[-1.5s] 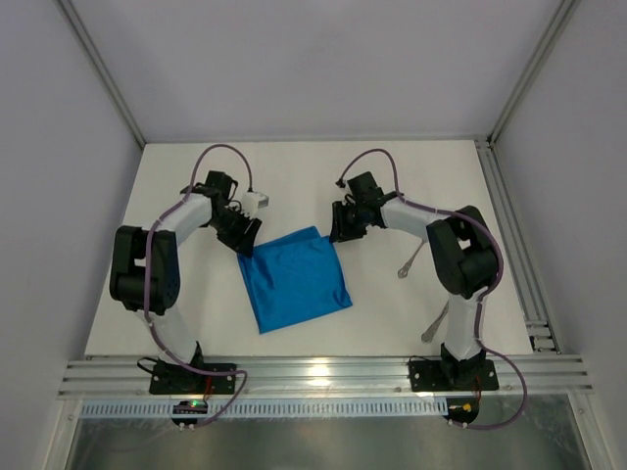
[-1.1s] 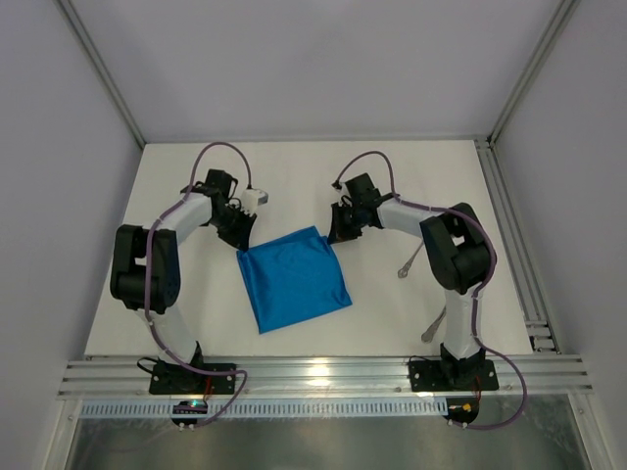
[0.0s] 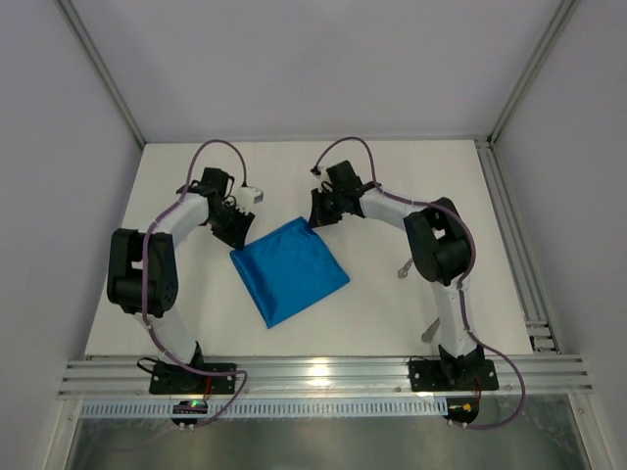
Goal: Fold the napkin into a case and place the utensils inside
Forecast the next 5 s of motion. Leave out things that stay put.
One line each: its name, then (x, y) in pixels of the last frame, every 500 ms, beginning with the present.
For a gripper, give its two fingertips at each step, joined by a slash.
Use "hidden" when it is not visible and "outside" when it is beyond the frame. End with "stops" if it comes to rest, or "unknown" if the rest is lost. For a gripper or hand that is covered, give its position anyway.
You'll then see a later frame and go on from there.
robot's left gripper: (236, 243)/(243, 248) (233, 249)/(240, 253) (232, 256)/(232, 256) (227, 258)/(229, 259) (225, 238)/(233, 243) (233, 264)/(236, 266) (231, 260)/(234, 263) stops
robot's right gripper: (309, 227)/(309, 227) (301, 225)/(301, 225) (296, 225)/(298, 224) (310, 221)/(323, 218) (319, 269)/(319, 269) (328, 274)/(328, 274) (321, 260)/(321, 260) (254, 280)/(254, 280) (256, 295)/(256, 295) (279, 316)/(279, 316) (311, 268)/(311, 268)

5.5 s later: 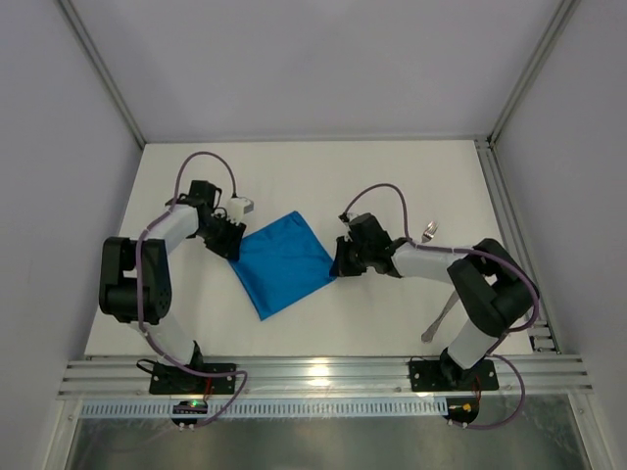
robot's left gripper: (231, 255)/(238, 259) (221, 234)/(231, 239) (212, 240)/(222, 244) (212, 240)/(222, 244) (213, 241)/(222, 244) (213, 242)/(223, 245) (211, 244)/(219, 247) (218, 254)/(222, 254) (220, 256)/(223, 257) (218, 254)/(223, 255) (223, 246)/(233, 249)
robot's right gripper: (330, 273)/(330, 273) (295, 201)/(298, 200) (294, 219)/(296, 218) (290, 219)/(293, 218) (289, 219)/(289, 219) (281, 214)/(281, 214) (265, 273)/(265, 273) (259, 292)/(259, 292) (261, 305)/(261, 305) (264, 310)/(264, 310) (264, 310)/(264, 310)

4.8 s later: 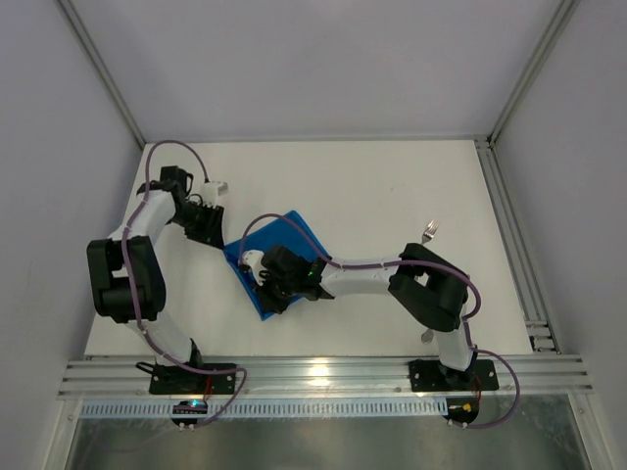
robot's left gripper: (217, 246)/(224, 248) (240, 247)/(246, 250) (234, 262)/(238, 264) (232, 263)/(235, 264) (231, 260)/(235, 262) (232, 260)/(235, 262) (232, 257)/(237, 260) (267, 263)/(273, 278) (273, 299)/(274, 316) (270, 307)/(270, 317) (269, 314)/(269, 314)
robot's right gripper: (263, 310)/(263, 310) (264, 310)/(264, 310) (262, 311)/(264, 306) (254, 296)/(261, 286) (313, 274)/(317, 273) (325, 273)/(329, 273) (328, 275)/(332, 275) (328, 239)/(332, 239) stops

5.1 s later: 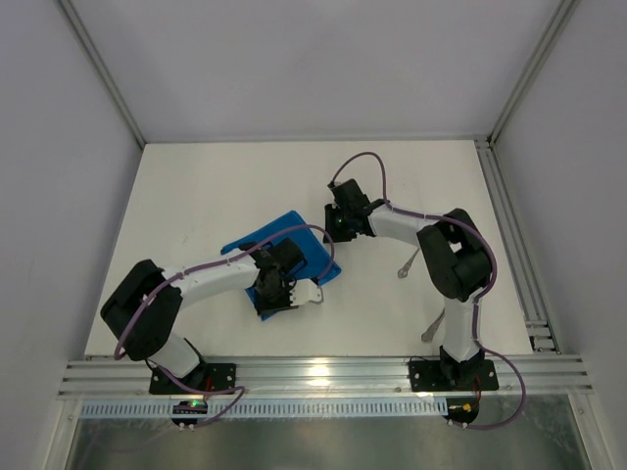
robot's left gripper: (269, 315)/(269, 315) (266, 319)/(266, 319) (266, 303)/(267, 315) (268, 302)/(267, 316) (269, 307)/(269, 308) (269, 307)/(269, 307) (263, 316)/(263, 316) stops
robot's right gripper: (325, 241)/(329, 241) (325, 242)/(329, 242) (324, 242)/(328, 241) (324, 244)/(328, 244) (324, 246)/(328, 246) (317, 248)/(321, 247) (307, 248)/(309, 248) (308, 248)/(311, 248) (335, 256)/(343, 254) (340, 280)/(347, 279) (337, 274)/(337, 274)

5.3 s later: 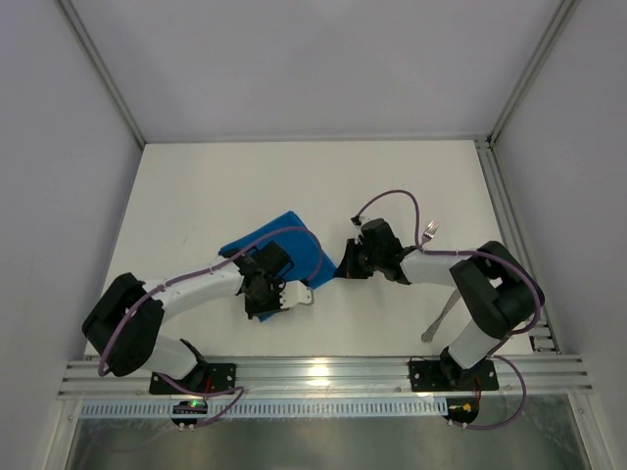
blue cloth napkin: (279, 265) (280, 266) (280, 266) (277, 265) (272, 258) stops
robot's left gripper: (262, 316)/(262, 316) (263, 317)/(263, 317) (262, 318)/(262, 318) (265, 312)/(265, 320) (254, 277)/(260, 290) (208, 257)/(222, 263) (210, 261)/(224, 266) (212, 269)/(226, 273) (215, 269)/(224, 273) (223, 273)/(223, 273) (225, 274)/(225, 274)
robot's right gripper: (337, 273)/(337, 273) (341, 276)/(345, 276) (331, 272)/(342, 272) (333, 270)/(335, 270) (327, 242)/(328, 242) (317, 225)/(328, 223) (305, 253)/(319, 247) (299, 271)/(312, 266) (297, 274)/(309, 269) (291, 283)/(303, 278) (299, 299)/(314, 302)

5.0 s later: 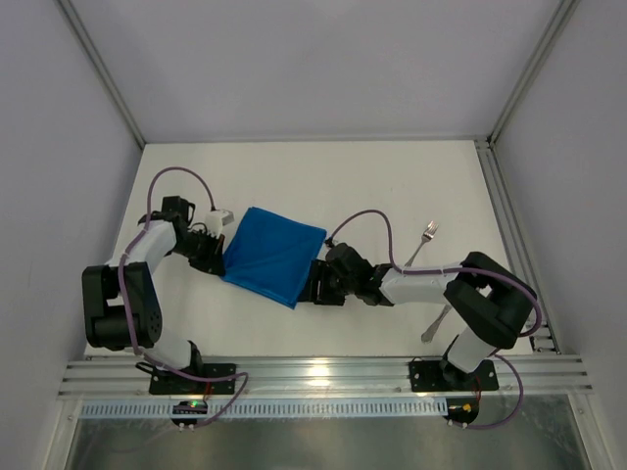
robot's left gripper: (225, 274)/(225, 274) (224, 278)/(224, 278) (219, 280)/(219, 281) (210, 278)/(220, 282) (206, 258)/(220, 265) (263, 289)/(266, 318) (273, 289)/(271, 316) (276, 292)/(276, 298) (276, 298)/(276, 298) (281, 295)/(281, 295) (283, 296)/(283, 296)
robot's right gripper: (299, 299)/(314, 301) (295, 291)/(307, 297) (291, 288)/(299, 291) (294, 290)/(294, 290) (294, 289)/(294, 289) (296, 287)/(296, 287) (295, 287)/(295, 287) (296, 287)/(296, 287) (295, 279)/(304, 284) (295, 287)/(306, 295) (292, 293)/(296, 296)

